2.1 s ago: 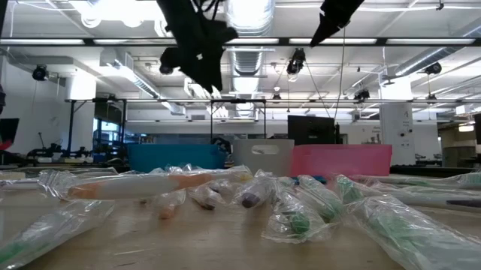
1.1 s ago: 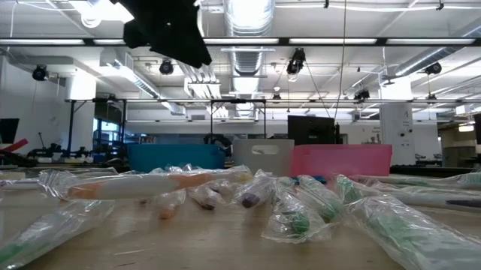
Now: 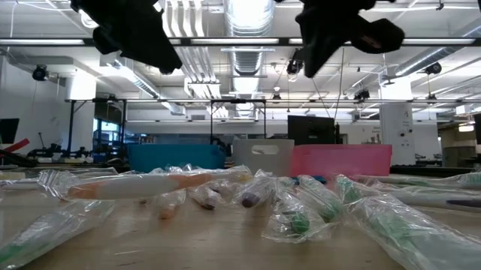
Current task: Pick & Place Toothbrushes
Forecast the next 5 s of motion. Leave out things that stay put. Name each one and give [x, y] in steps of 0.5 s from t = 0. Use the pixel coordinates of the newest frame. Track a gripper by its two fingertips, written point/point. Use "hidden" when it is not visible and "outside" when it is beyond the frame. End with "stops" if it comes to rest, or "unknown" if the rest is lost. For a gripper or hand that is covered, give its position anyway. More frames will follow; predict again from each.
wrapped purple and white toothbrush: [431, 199] [431, 199] [431, 199] [431, 199] [433, 198] [428, 185] [367, 124] [305, 64] [258, 16] [268, 19] [279, 33]
robot's left gripper: [172, 68]/[178, 64] [172, 68]/[179, 65] [171, 72]/[177, 69] [170, 76]/[178, 72] [171, 80]/[178, 76] stops
robot's right gripper: [311, 76]/[311, 76] [359, 103]/[356, 103] [391, 114]/[376, 110] [422, 152]/[404, 144] [446, 201]/[431, 195] [450, 217]/[446, 215] [433, 162]/[430, 161] [335, 79]/[332, 78] [272, 22]/[271, 21] [279, 20]/[279, 20] [287, 39]/[287, 38]

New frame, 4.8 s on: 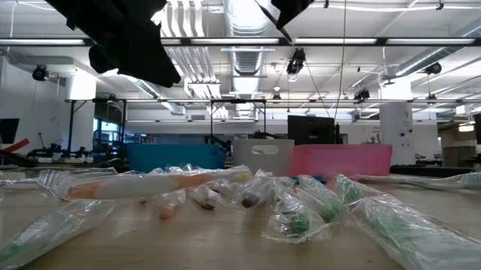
wrapped purple and white toothbrush: [274, 21] [287, 52] [299, 83] [314, 114] [326, 139] [329, 149] hidden hidden hidden hidden hidden
robot's right gripper: [280, 29]/[280, 29] [287, 56]/[288, 56] [305, 90]/[306, 90] [324, 121]/[325, 121] [335, 147]/[336, 147] [343, 165]/[344, 165] [342, 168]/[346, 168] [324, 148]/[334, 152] [311, 121]/[319, 125] [299, 90]/[305, 94] [285, 56]/[288, 59]

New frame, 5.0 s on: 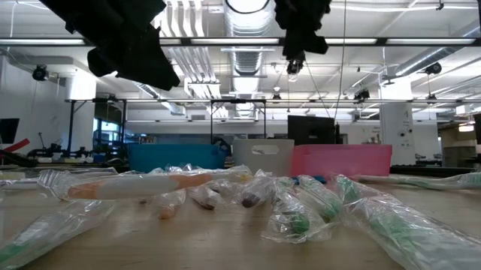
robot's left gripper: [169, 86]/[176, 82] [169, 86]/[176, 82] [182, 79]/[187, 79] [215, 67]/[214, 66] [224, 73]/[222, 72] [230, 65]/[226, 63] [230, 55]/[223, 51] [222, 35]/[216, 32] [197, 19]/[191, 15] stops
robot's right gripper: [285, 56]/[288, 59] [292, 33]/[293, 36] outside/[307, 6] outside outside outside outside [468, 18]/[479, 25] outside outside outside

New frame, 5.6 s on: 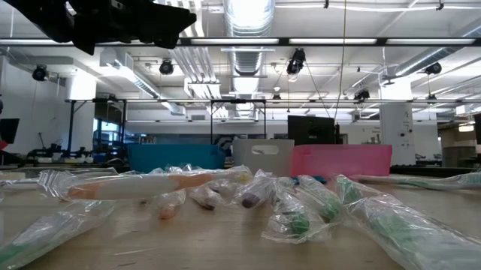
wrapped orange and white toothbrush: hidden hidden hidden hidden hidden hidden [464, 81] [406, 72] [333, 62] [260, 51] [267, 48]
wrapped green and white toothbrush: [418, 181] [418, 181] [418, 181] [414, 181] [410, 182] stops
robot's left gripper: [194, 19]/[188, 15] [194, 20]/[188, 16] [194, 19]/[188, 15] [194, 19]/[188, 15] [194, 19]/[188, 15] [194, 19]/[188, 15] [194, 19]/[188, 15] [194, 19]/[188, 15] [194, 19]/[188, 15] [198, 28]/[195, 24] [199, 32]/[197, 28]
robot's right gripper: outside outside outside outside outside outside outside [371, 108]/[372, 110] [304, 113]/[305, 114] [260, 56]/[261, 57] [266, 45]/[267, 46]

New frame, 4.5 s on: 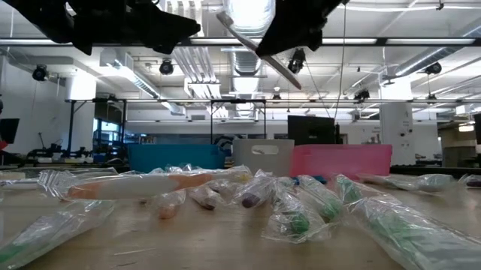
wrapped orange and white toothbrush: [260, 51] [267, 48] [273, 55] [275, 73] [260, 84] [261, 88] [271, 97] [277, 104] [270, 111] [259, 118] [253, 132]
robot's left gripper: [198, 28]/[195, 24] [199, 32]/[197, 28] [199, 32]/[197, 28] [201, 37]/[199, 34] [201, 38]/[199, 34] [200, 38]/[199, 34] [201, 37]/[199, 34] [201, 41]/[200, 38] [201, 40]/[200, 36] [201, 38]/[200, 34] [201, 36]/[201, 30]
robot's right gripper: [260, 56]/[261, 57] [266, 45]/[267, 46] [272, 57]/[273, 58] [275, 76]/[276, 76] [258, 87]/[259, 88] [257, 87]/[258, 87] [268, 98]/[269, 98] [273, 103]/[274, 103] [276, 114]/[277, 115] [258, 116]/[259, 117] [253, 134]/[254, 135]

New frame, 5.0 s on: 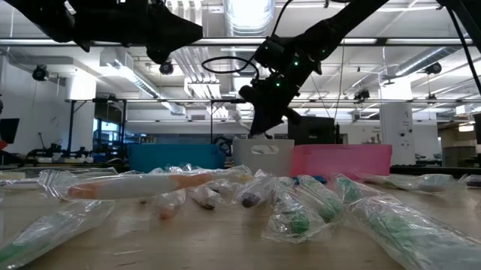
wrapped orange and white toothbrush: [253, 132] [262, 143] [265, 146] [263, 147] stops
robot's left gripper: [201, 36]/[201, 30] [201, 38]/[201, 32] [201, 37]/[201, 31] [201, 38]/[200, 32] [201, 39]/[200, 33] [200, 31]/[197, 25] [176, 57]/[175, 51] [142, 61]/[141, 51] [121, 87]/[113, 75] [116, 84]/[85, 78] [111, 118]/[76, 122]
robot's right gripper: [253, 134]/[254, 135] [258, 141]/[259, 141] [262, 146]/[265, 147] [255, 139]/[263, 141] [260, 119]/[266, 121] [279, 108]/[281, 108] [310, 93]/[311, 93] [324, 90]/[324, 90] [319, 88]/[320, 90] [317, 87]/[318, 89] [316, 86]/[317, 87]

